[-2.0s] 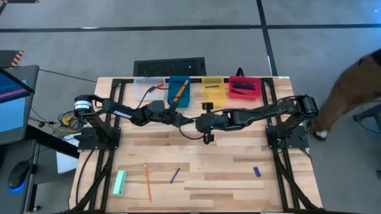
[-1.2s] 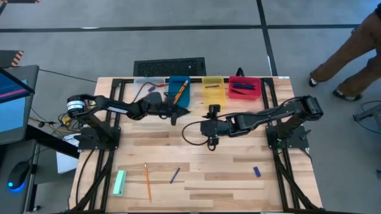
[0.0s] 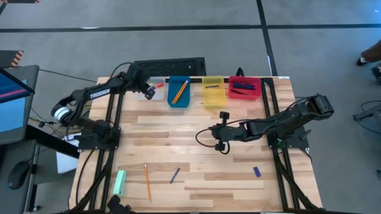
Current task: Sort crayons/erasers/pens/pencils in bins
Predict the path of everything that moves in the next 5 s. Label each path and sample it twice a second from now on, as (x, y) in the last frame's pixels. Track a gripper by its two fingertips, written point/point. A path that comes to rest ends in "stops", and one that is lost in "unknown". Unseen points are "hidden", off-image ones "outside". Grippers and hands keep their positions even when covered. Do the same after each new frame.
small yellow eraser: (149, 85) hidden hidden hidden hidden (147, 95) stops
robot's left gripper: (149, 87)/(149, 87) (150, 86)/(150, 87) (149, 85)/(151, 88) (148, 84)/(150, 86) (148, 84)/(151, 88) (160, 114)/(160, 114) (168, 146)/(168, 146) (175, 171)/(176, 174) (173, 176)/(176, 179) (169, 171)/(170, 174) (165, 164)/(166, 169)
robot's right gripper: (209, 128)/(209, 128) (205, 133)/(205, 133) (206, 134)/(206, 133) (206, 134)/(206, 134) (206, 134)/(206, 134) (212, 131)/(212, 131) (213, 135)/(213, 134) (215, 144)/(215, 144) (216, 148)/(216, 148) stops

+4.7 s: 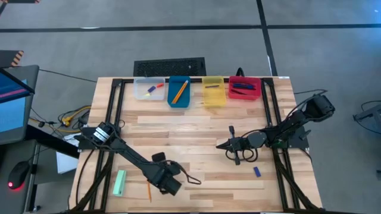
robot's left gripper: (165, 169)/(167, 173) (166, 163)/(166, 168) (164, 164)/(165, 169) (165, 168)/(165, 168) (171, 169)/(171, 169) (180, 165)/(180, 165) (181, 166)/(181, 168) (178, 165)/(178, 166) (177, 165)/(177, 165) (179, 164)/(179, 164) (184, 155)/(184, 155)
robot's right gripper: (216, 148)/(216, 148) (216, 148)/(216, 148) (216, 148)/(216, 148) (216, 148)/(216, 148) (216, 148)/(216, 148) (215, 149)/(215, 147) (211, 152)/(211, 149) (211, 152)/(211, 149) (211, 152)/(211, 150) (212, 153)/(212, 151) (208, 156)/(207, 148)

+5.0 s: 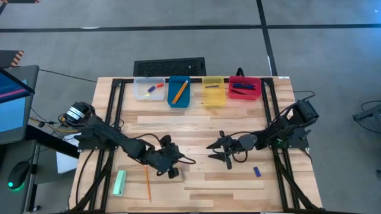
blue crayon: hidden hidden hidden hidden (192, 200) (197, 202) (198, 202) (198, 202) (196, 201) (193, 196) (192, 186)
robot's left gripper: (184, 155)/(184, 155) (181, 171)/(181, 171) (175, 187)/(175, 189) (175, 185)/(174, 190) (174, 182)/(174, 186) (175, 186)/(175, 186) (180, 183)/(180, 183) (181, 181)/(181, 181) (182, 181)/(182, 181) (183, 185)/(183, 185) (184, 189)/(185, 194)
robot's right gripper: (208, 156)/(207, 148) (205, 160)/(204, 153) (205, 159)/(204, 154) (205, 160)/(205, 155) (207, 163)/(206, 158) (211, 181)/(209, 177) (209, 200)/(205, 194) (204, 199)/(199, 194) (201, 194)/(199, 191) (201, 189)/(200, 187) (198, 181)/(196, 178)

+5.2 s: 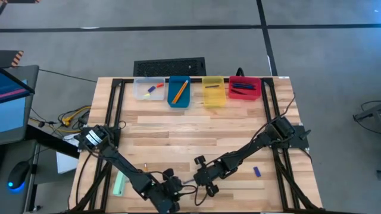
robot's left gripper: (185, 187)/(186, 193) (184, 180)/(186, 185) (185, 178)/(186, 183) (185, 179)/(186, 182) (184, 183)/(184, 183) (186, 183)/(186, 183) (187, 181)/(187, 181) (188, 181)/(188, 181) stops
robot's right gripper: (197, 180)/(196, 177) (194, 180)/(193, 178) (194, 180)/(193, 178) (196, 180)/(195, 178) (209, 175)/(208, 173) (215, 174)/(214, 171) (209, 181)/(208, 173) (202, 182)/(200, 173) (199, 184)/(197, 176) stops

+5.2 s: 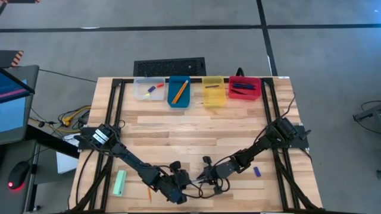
blue crayon: (196, 181) (196, 180) (195, 177) (200, 145) (207, 110) (213, 87) (213, 89) stops
robot's left gripper: (191, 182)/(191, 182) (192, 182)/(192, 182) (191, 176)/(192, 182) (188, 167)/(188, 170) (179, 157)/(179, 157) (177, 147)/(177, 147) (178, 141)/(178, 141) (177, 142)/(177, 142) (167, 152)/(167, 152) (150, 166)/(150, 166) (145, 170)/(149, 170)
robot's right gripper: (198, 183)/(197, 179) (198, 182)/(197, 181) (197, 178)/(196, 177) (201, 147)/(201, 146) (207, 111)/(207, 110) (214, 92)/(215, 91) (212, 93)/(212, 92) (213, 93)/(215, 87) (213, 111)/(213, 111) (211, 124)/(211, 124) (211, 125)/(211, 125)

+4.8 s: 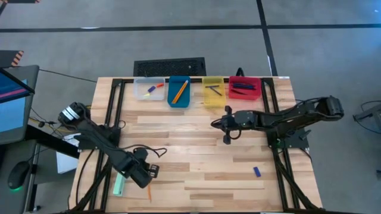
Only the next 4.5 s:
orange pencil: (148, 182) (148, 182) (148, 182) (139, 182) hidden hidden hidden (175, 153) (174, 151) (174, 149)
robot's left gripper: (146, 169)/(147, 169) (144, 167)/(149, 167) (143, 167)/(147, 168) (145, 167)/(146, 167) (157, 147)/(157, 147) (163, 122)/(163, 122) (172, 146)/(172, 147) (175, 147)/(179, 150) (176, 147)/(180, 151) (173, 148)/(175, 151)

